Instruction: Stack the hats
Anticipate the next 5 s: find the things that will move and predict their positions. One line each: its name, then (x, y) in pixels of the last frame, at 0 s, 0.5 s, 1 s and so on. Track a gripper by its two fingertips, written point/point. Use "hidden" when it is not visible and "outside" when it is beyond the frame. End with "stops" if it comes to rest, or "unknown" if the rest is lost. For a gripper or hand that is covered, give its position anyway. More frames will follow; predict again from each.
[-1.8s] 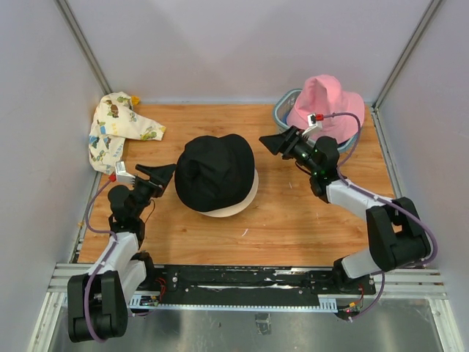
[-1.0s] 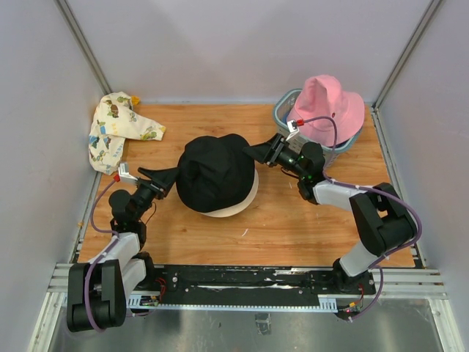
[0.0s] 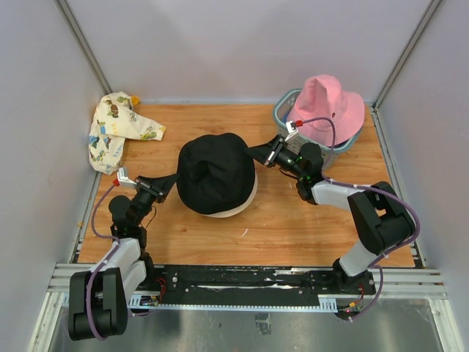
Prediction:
black bucket hat: (215, 173) (215, 175) (215, 176) (214, 176) (214, 177) (214, 180) stops
robot's left gripper: (177, 175)/(177, 175) (174, 176)/(174, 176) (172, 178)/(172, 178) (172, 176)/(172, 176) (172, 177)/(172, 177) (172, 181)/(172, 181) (173, 184)/(173, 184) (175, 190)/(175, 190) (177, 197)/(177, 196) (173, 199)/(178, 192) (171, 197)/(176, 190)
robot's right gripper: (245, 150)/(245, 150) (246, 152)/(246, 152) (246, 155)/(247, 155) (249, 155)/(250, 155) (246, 160)/(247, 160) (249, 164)/(250, 164) (250, 165)/(250, 165) (248, 166)/(250, 167) (253, 170)/(257, 171) (261, 164)/(272, 164) (255, 173)/(265, 175)

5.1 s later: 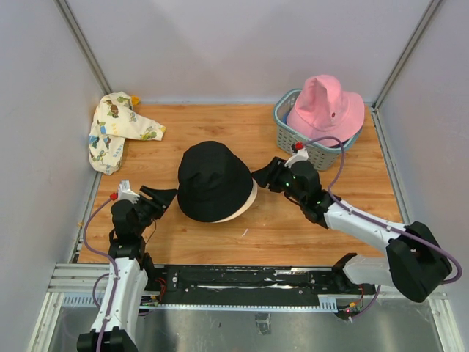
robot's left gripper: (171, 197)/(176, 190) (171, 195)/(176, 187) (172, 192)/(176, 187) (175, 193)/(177, 190) (175, 194)/(177, 189) (175, 192)/(177, 188) (175, 191)/(177, 188) (175, 191)/(177, 188) (176, 190)/(178, 187) (179, 189)/(181, 187) (181, 189)/(182, 187)
robot's right gripper: (253, 173)/(262, 175) (247, 177)/(254, 179) (250, 180)/(250, 180) (251, 185)/(251, 185) (253, 184)/(257, 186) (258, 184)/(263, 186) (258, 182)/(263, 184) (253, 182)/(257, 184) (249, 180)/(254, 181) (246, 181)/(250, 183) (247, 184)/(248, 184)

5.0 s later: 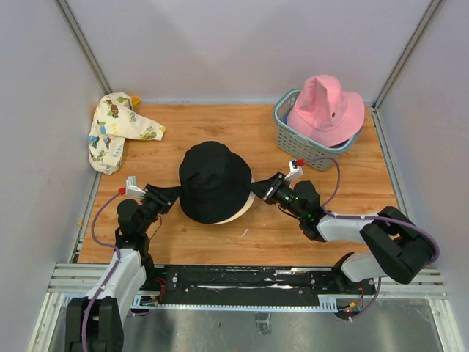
pink bucket hat: (326, 111) (326, 111) (326, 111) (326, 111) (326, 111) (326, 111) (326, 111) (326, 111) (326, 111) (315, 107) (283, 100)
robot's left gripper: (181, 189)/(182, 186) (181, 188)/(182, 186) (182, 189)/(183, 187) (181, 191)/(183, 188) (177, 198)/(182, 191) (176, 199)/(182, 191) (175, 197)/(182, 189) (176, 197)/(182, 189) (176, 195)/(183, 187) stops
robot's right gripper: (247, 185)/(248, 185) (246, 188)/(247, 189) (245, 189)/(245, 189) (244, 189)/(245, 189) (251, 186)/(261, 188) (271, 154)/(290, 153) (313, 104)/(338, 104) (319, 93)/(341, 91) (328, 92)/(330, 92) (335, 75)/(336, 75) (304, 65)/(305, 65)

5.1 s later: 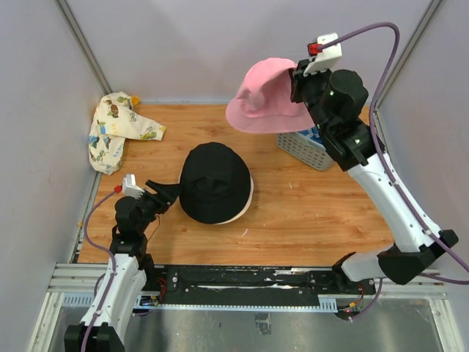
pink bucket hat: (274, 98) (237, 140) (219, 172) (216, 176) (215, 178) (214, 179) (212, 181) (209, 181) (204, 180) stops
robot's left gripper: (175, 191)/(182, 184) (172, 188)/(179, 181) (172, 186)/(179, 180) (172, 181)/(179, 174) (181, 187)/(185, 179) (185, 189)/(184, 181) (183, 182)/(182, 182) (178, 178)/(178, 178) (170, 177)/(170, 177) (171, 179)/(171, 179) (172, 180)/(172, 180)
robot's right gripper: (291, 69)/(292, 69) (237, 111)/(238, 110) (216, 132)/(216, 132) (220, 135)/(220, 135) (221, 144)/(222, 144) (223, 145)/(223, 145) (222, 145)/(222, 145) (222, 145)/(223, 145) (221, 148)/(225, 146) (228, 159)/(242, 152) (250, 170)/(263, 170)

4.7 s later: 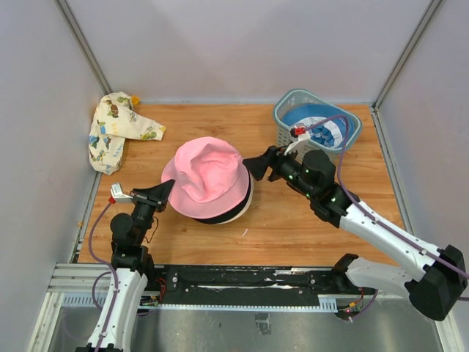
robot's right gripper: (244, 160)/(259, 156) (249, 172)/(260, 173) (244, 169)/(251, 172) (241, 169)/(244, 173) (244, 170)/(245, 171) (248, 177)/(248, 177) (250, 179)/(250, 179) (253, 178)/(253, 178) (253, 178)/(254, 178) (253, 173)/(257, 176) (254, 165)/(259, 167)

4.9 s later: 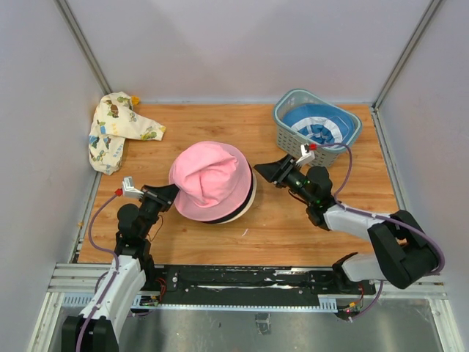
robot's left gripper: (179, 183)/(179, 183) (181, 184)/(181, 184) (184, 185)/(184, 185) (185, 185)/(185, 185) (180, 184)/(180, 184) (178, 185)/(178, 184) (180, 186)/(181, 186) (180, 187)/(181, 187) (182, 189)/(183, 188) (184, 190)/(186, 188) (186, 190)/(188, 188)
robot's right gripper: (256, 165)/(261, 168) (246, 165)/(250, 168) (245, 159)/(247, 162) (245, 159)/(245, 160) (249, 166)/(249, 166) (253, 167)/(253, 168) (255, 174)/(255, 174) (261, 180)/(262, 180) (267, 166)/(274, 168) (253, 175)/(260, 176) (247, 177)/(252, 179)

